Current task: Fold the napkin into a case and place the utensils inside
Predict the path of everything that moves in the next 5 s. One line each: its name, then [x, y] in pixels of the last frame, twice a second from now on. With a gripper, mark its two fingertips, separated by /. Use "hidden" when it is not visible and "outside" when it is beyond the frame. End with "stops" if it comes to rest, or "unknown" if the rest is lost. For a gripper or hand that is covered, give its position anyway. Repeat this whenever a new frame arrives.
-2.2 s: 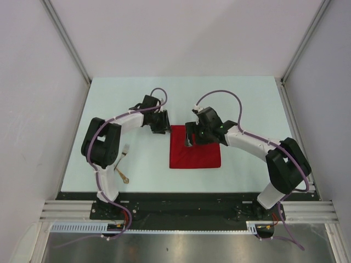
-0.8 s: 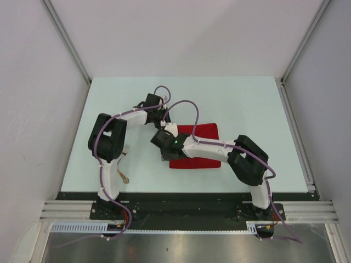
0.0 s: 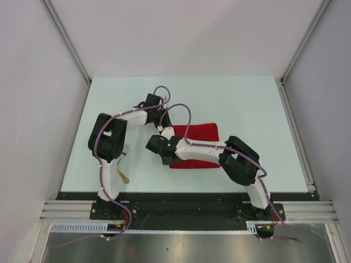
red cloth napkin: [195, 146] [195, 146] [194, 146] [194, 145] [195, 145] [196, 145] [192, 148] [186, 151] [170, 151] [140, 146] [159, 153]
robot's left gripper: [173, 129]/[173, 129] [173, 129]/[173, 129] [172, 129]/[174, 129] [167, 133]/[178, 129] [169, 135]/[178, 131] [171, 136]/[177, 133] [174, 134]/[176, 132] [174, 132]/[174, 132] [158, 123]/[158, 123] [144, 115]/[144, 115] [178, 132]/[178, 132]
robot's right gripper: [169, 161]/[174, 160] [171, 161]/[173, 161] [173, 160]/[173, 160] [173, 152]/[173, 152] [175, 154]/[175, 154] [176, 151]/[176, 151] [177, 151]/[177, 151] [174, 153]/[174, 153] [147, 154]/[147, 154] [133, 152]/[133, 152] [178, 164]/[178, 164]

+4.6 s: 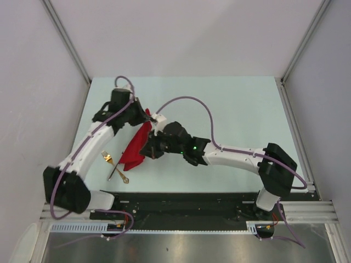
red cloth napkin: [137, 146] [162, 154] [172, 154] [179, 154] [183, 159] stops
robot's left gripper: [149, 118]/[149, 118] [181, 132]/[181, 132] [194, 136]/[194, 136] [201, 138]/[201, 138] [198, 125]/[206, 124] [184, 127]/[195, 127] [185, 161]/[191, 163] [184, 168]/[192, 169] [159, 159]/[169, 158] [158, 169]/[164, 167] [171, 167]/[180, 167]
robot's right gripper: [140, 153]/[140, 153] [181, 163]/[181, 163] [195, 166]/[195, 166] [202, 168]/[202, 168] [206, 177]/[206, 177] [209, 174]/[218, 176] [216, 147]/[223, 149] [209, 140]/[214, 141] [200, 139]/[204, 140] [208, 138]/[212, 139] [210, 142]/[213, 143]

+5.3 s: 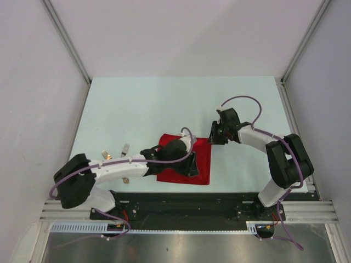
robot's left gripper: [193, 171]/[198, 173] [205, 176]/[212, 180] [202, 179]/[207, 182] [205, 180]/[206, 181] [208, 181]/[208, 181] [208, 182]/[208, 182] [208, 183]/[209, 184] [212, 181]/[215, 182] [194, 165]/[204, 167] [170, 153]/[180, 153] [167, 154]/[176, 154]
robot's right gripper: [208, 142]/[211, 142] [208, 143]/[210, 144] [207, 145]/[209, 145] [207, 145]/[209, 145] [210, 144]/[212, 145] [209, 143]/[210, 143] [210, 143]/[210, 143] [210, 142]/[213, 143] [210, 160]/[219, 162] [208, 179]/[213, 179] [210, 180]/[211, 180]

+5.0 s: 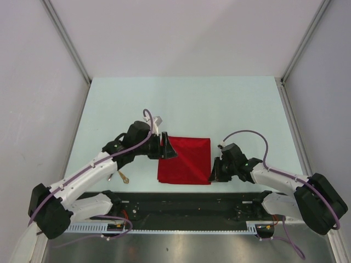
red cloth napkin: [185, 161] [187, 158] [191, 155] [194, 153] [195, 153] [194, 153] [194, 153] [194, 153] [194, 153] [194, 153] [194, 150]
robot's left gripper: [167, 154]/[176, 154] [163, 149]/[172, 146] [165, 145]/[171, 142] [168, 143]/[170, 142] [166, 144]/[168, 143] [161, 137]/[168, 134] [145, 139]/[152, 136] [143, 144]/[150, 141] [143, 145]/[151, 141] [144, 145]/[151, 141] [150, 151]/[159, 145]
robot's right gripper: [209, 180]/[210, 180] [215, 174]/[215, 174] [220, 164]/[220, 164] [224, 159]/[224, 159] [226, 159]/[227, 159] [218, 159]/[232, 161] [185, 174]/[192, 169] [179, 181]/[187, 175] [181, 182]/[186, 177] [183, 178]/[183, 177] [187, 172]/[187, 172]

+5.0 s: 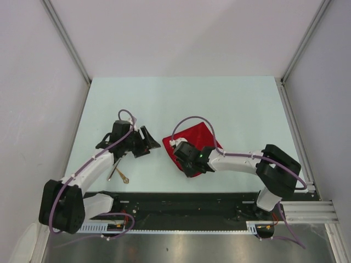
robot's left gripper: [150, 151]/[159, 145] [161, 154]/[170, 147] [160, 152]/[169, 146] [167, 155]/[175, 149] [176, 160]/[184, 156] [177, 161]/[184, 156] [171, 158]/[181, 153] [165, 156]/[176, 151] [162, 154]/[173, 149] stops
robot's right gripper: [187, 172]/[187, 172] [187, 168]/[187, 168] [187, 175]/[190, 173] [198, 157]/[209, 154] [225, 153]/[227, 153] [228, 158]/[228, 159] [234, 154]/[235, 154] [204, 161]/[219, 156] [194, 182]/[204, 173] [190, 182]/[197, 176] [194, 178]/[197, 176]

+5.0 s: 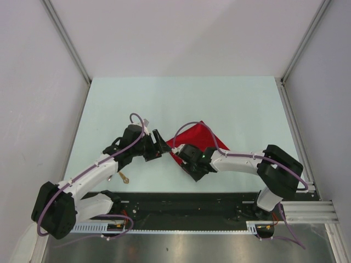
red cloth napkin: [199, 150] [198, 149] [197, 144] [197, 144] [197, 144] [194, 147] [191, 150] [194, 150] [197, 150] [198, 151] [200, 152]
robot's left gripper: [161, 155]/[172, 149] [165, 158]/[175, 152] [169, 158]/[180, 151] [171, 156]/[180, 149] [170, 150]/[176, 146] [169, 144]/[169, 144] [164, 146]/[164, 146] [173, 139]/[173, 139] [184, 138]/[184, 138] [188, 137]/[188, 137] [192, 137]/[192, 137]
robot's right gripper: [195, 178]/[197, 176] [195, 175]/[196, 175] [191, 165]/[191, 165] [192, 164]/[192, 164] [192, 165]/[192, 165] [191, 168]/[191, 168] [186, 175]/[186, 175] [194, 170]/[194, 170] [201, 170]/[201, 170] [204, 170]/[204, 170] [206, 172]/[207, 172]

